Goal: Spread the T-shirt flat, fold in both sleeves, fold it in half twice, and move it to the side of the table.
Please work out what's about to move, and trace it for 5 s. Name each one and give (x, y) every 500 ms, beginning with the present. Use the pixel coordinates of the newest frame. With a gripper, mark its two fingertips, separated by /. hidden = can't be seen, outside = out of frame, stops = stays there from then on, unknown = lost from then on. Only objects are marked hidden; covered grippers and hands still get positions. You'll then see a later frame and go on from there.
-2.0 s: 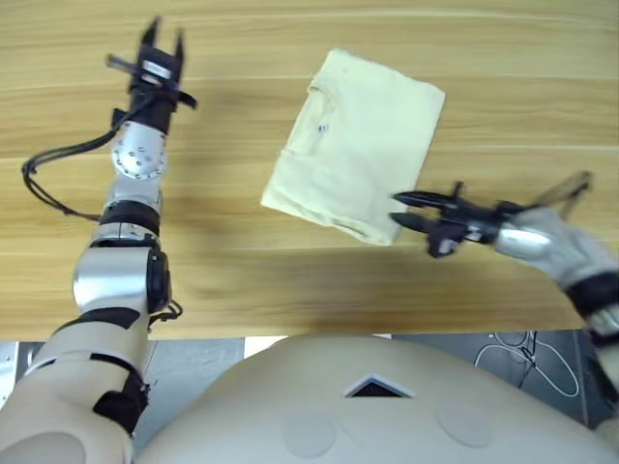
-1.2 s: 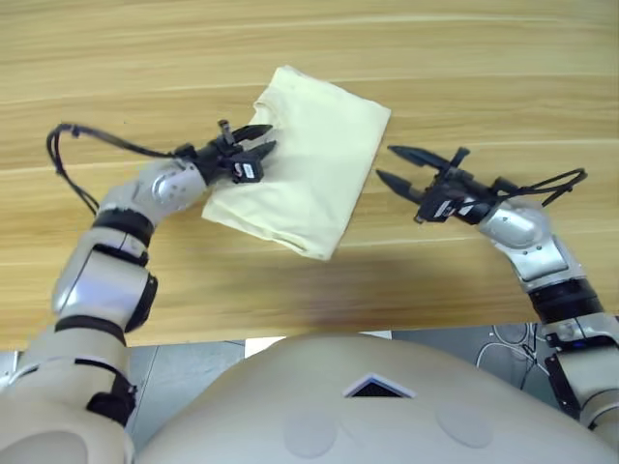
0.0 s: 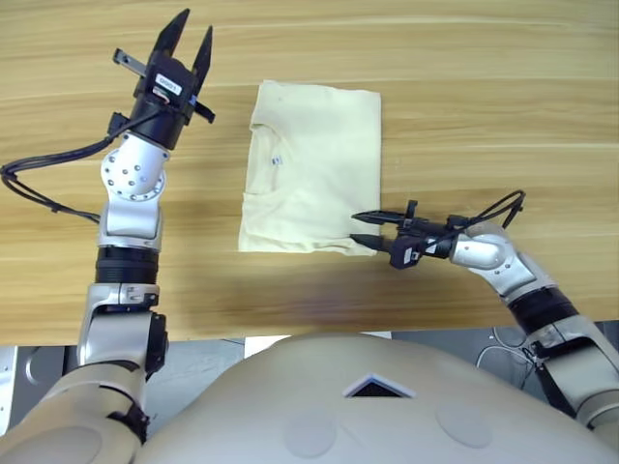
pale yellow T-shirt: (313, 170) (334, 178) (334, 178) (334, 178) (334, 178) (334, 178) (334, 178) (332, 174) (330, 168) (328, 162) (330, 150)
left gripper: (189, 9)/(212, 25) (216, 81)/(232, 99) (234, 165)/(240, 190) (253, 218)/(250, 248) (274, 224)/(267, 253) (288, 229)/(281, 257) (288, 238)/(283, 254) (286, 222)/(283, 232) (283, 191)/(282, 202) (281, 160)/(281, 172) (277, 132)/(279, 144)
right gripper: (351, 216)/(349, 236) (376, 221)/(374, 241) (405, 224)/(404, 242) (417, 225)/(417, 246) (400, 224)/(402, 251) (389, 223)/(394, 251) (385, 236)/(390, 254) (385, 223)/(388, 235) (388, 188)/(389, 200) (391, 153)/(390, 166) (389, 110)/(387, 123)

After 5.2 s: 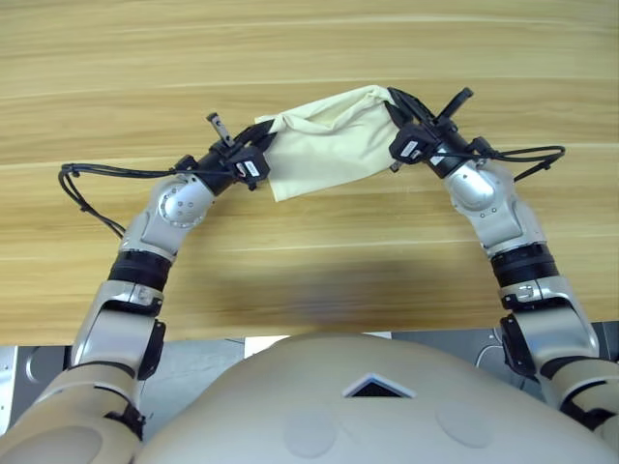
pale yellow T-shirt: (332, 143) (331, 141) (329, 137) (312, 126) (316, 125) (316, 125) (330, 113) (455, 113) (586, 130) (593, 134) (593, 136)
left gripper: (275, 119)/(278, 130) (271, 108)/(280, 127) (265, 96)/(279, 123) (225, 79)/(244, 102) (208, 61)/(235, 79) (140, 79)/(168, 75) (133, 76)/(159, 67) (114, 83)/(141, 73) (157, 39)/(198, 34) (207, 57)/(253, 57) (214, 87)/(260, 89)
right gripper: (387, 87)/(384, 101) (378, 77)/(367, 103) (369, 68)/(351, 105) (365, 65)/(344, 104) (385, 42)/(350, 68) (372, 45)/(339, 68) (342, 90)/(315, 113) (475, 104)/(439, 109) (518, 54)/(471, 54) (431, 43)/(380, 54) (419, 74)/(371, 89)

